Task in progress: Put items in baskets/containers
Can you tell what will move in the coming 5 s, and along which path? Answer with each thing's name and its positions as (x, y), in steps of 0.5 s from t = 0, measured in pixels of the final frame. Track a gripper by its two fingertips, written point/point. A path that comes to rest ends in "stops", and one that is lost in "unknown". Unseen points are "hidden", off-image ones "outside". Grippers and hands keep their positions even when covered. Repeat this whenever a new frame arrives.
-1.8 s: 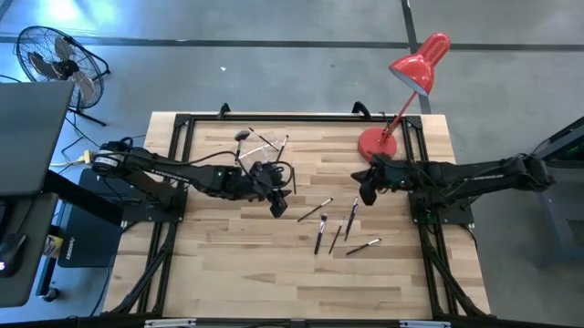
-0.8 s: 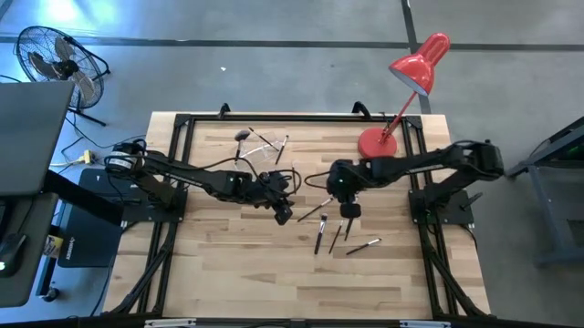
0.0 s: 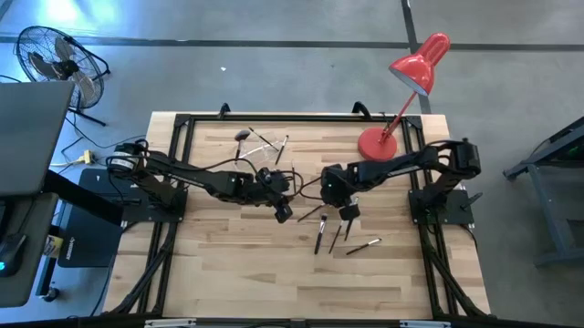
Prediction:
slim black makeup brush with silver ferrule: (316, 210) (313, 209) (312, 209) (312, 209) (312, 209) (311, 208) (311, 208) (308, 201) (310, 188) (317, 179) (317, 179)
robot's left gripper: (290, 189)/(294, 197) (290, 189)/(294, 198) (290, 199)/(294, 207) (300, 204)/(303, 213) (302, 206)/(305, 215) (301, 212)/(301, 214) (300, 214)/(300, 215) (297, 206)/(298, 207) (307, 196)/(307, 196) (314, 189)/(314, 190) (314, 188)/(314, 189)
robot's right gripper: (332, 202)/(330, 196) (331, 201)/(331, 201) (330, 204)/(330, 204) (327, 205)/(327, 205) (327, 206)/(327, 206) (326, 206)/(326, 206) (324, 201)/(324, 201) (342, 194)/(342, 190) (342, 190)/(343, 189) (334, 186)/(334, 181) (316, 190)/(317, 184)

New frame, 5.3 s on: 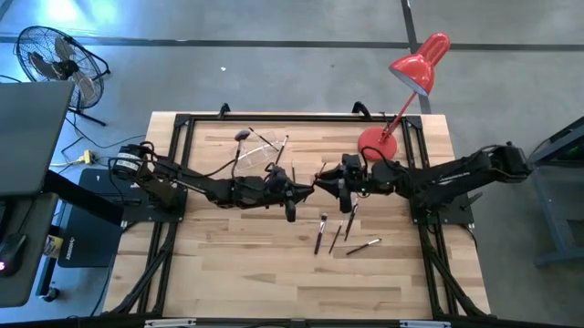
slim black makeup brush with silver ferrule: (317, 179) (317, 179) (317, 182) (317, 185) (315, 184) (312, 180) (308, 175) (278, 156) (254, 144) (248, 145) (248, 146)
robot's left gripper: (314, 189)/(314, 189) (315, 189)/(315, 190) (316, 192)/(316, 193) (316, 194)/(316, 194) (315, 191)/(316, 195) (308, 182)/(312, 190) (266, 170)/(271, 177) (240, 168)/(244, 175) stops
robot's right gripper: (314, 182)/(314, 177) (313, 180)/(313, 178) (313, 178)/(313, 175) (313, 178)/(313, 177) (313, 179)/(313, 179) (313, 179)/(313, 178) (308, 169)/(309, 168) (270, 144)/(270, 144) (249, 130)/(249, 130) (251, 133)/(252, 131) (260, 135)/(261, 135)

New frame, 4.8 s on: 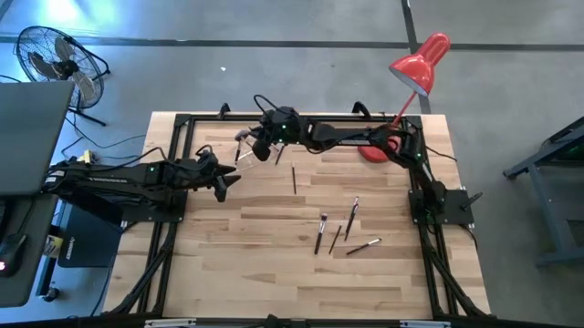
thick black makeup brush: (320, 234) (320, 234) (320, 234) (320, 234) (320, 234) (320, 234) (320, 234) (320, 235) (317, 234) (312, 230) (308, 213)
robot's left gripper: (237, 169)/(241, 176) (238, 168)/(242, 175) (248, 172)/(252, 181) (269, 174)/(273, 184) (292, 193)/(299, 200) (311, 216)/(319, 222) (317, 223)/(325, 230) (321, 219)/(329, 226) (316, 223)/(323, 229) (317, 227)/(318, 228) (324, 211)/(324, 211)
robot's right gripper: (250, 133)/(252, 131) (273, 148)/(273, 148) (284, 173)/(284, 173) (329, 183)/(329, 183) (356, 201)/(356, 201) stops

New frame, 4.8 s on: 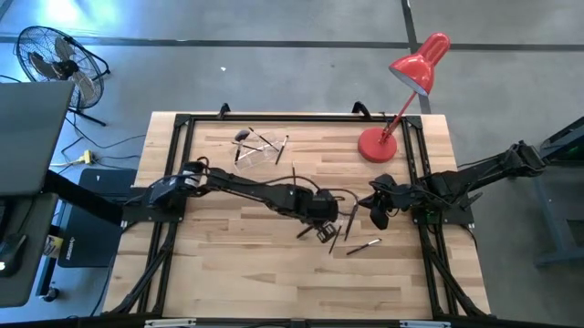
thick black makeup brush: (314, 226) (300, 194) (287, 161) (268, 134) (270, 130) (272, 136) stops
robot's left gripper: (324, 217)/(325, 218) (317, 195)/(317, 195) (293, 154)/(293, 154) (267, 120)/(267, 120) (270, 118)/(271, 119) (273, 122)/(274, 123) (272, 122)/(274, 125) (270, 113)/(272, 116) (271, 114)/(273, 117) (277, 131)/(280, 134) (283, 160)/(286, 161)
robot's right gripper: (359, 204)/(359, 204) (358, 202)/(358, 202) (358, 190)/(358, 190) (358, 174)/(358, 174) (358, 166)/(358, 166) (359, 163)/(359, 163) (360, 161)/(360, 161) (360, 161)/(360, 161) (360, 161)/(360, 161) (358, 166)/(358, 166) (357, 175)/(357, 175)

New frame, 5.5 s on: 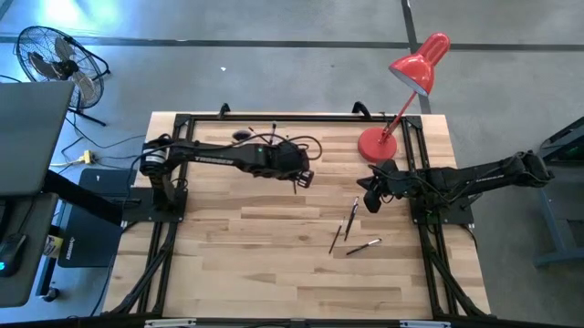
robot's left gripper: (296, 168)/(296, 168) (294, 165)/(294, 165) (294, 171)/(294, 172) (289, 169)/(290, 170) (282, 171)/(283, 171) (281, 170)/(283, 171) (271, 171)/(277, 171) (273, 165)/(279, 165) (273, 160)/(279, 161) (277, 159)/(283, 159) (282, 163)/(283, 164)

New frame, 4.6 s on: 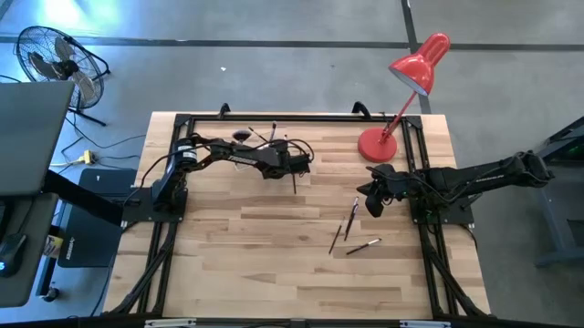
thin dark makeup brush: (294, 178) (294, 178) (312, 192) (332, 206) (346, 218) stops
black makeup brush with brown tip: (285, 150) (287, 151) hidden hidden hidden hidden hidden (319, 203) stops
robot's left gripper: (278, 159)/(283, 160) (283, 165)/(284, 165) (295, 188)/(295, 188) (295, 193)/(295, 194) (299, 191)/(299, 192) (310, 196)/(310, 196) (309, 194)/(313, 199) (308, 199)/(311, 204) (306, 198)/(310, 203) (288, 199)/(291, 204) (281, 201)/(284, 206)
robot's right gripper: (357, 190)/(357, 190) (357, 189)/(357, 189) (358, 185)/(358, 184) (358, 185)/(359, 185) (360, 185)/(360, 184) (360, 184)/(360, 184) (355, 187)/(355, 187) (350, 193)/(351, 190) (338, 191)/(337, 185) (335, 198)/(333, 192) (329, 197)/(327, 191)

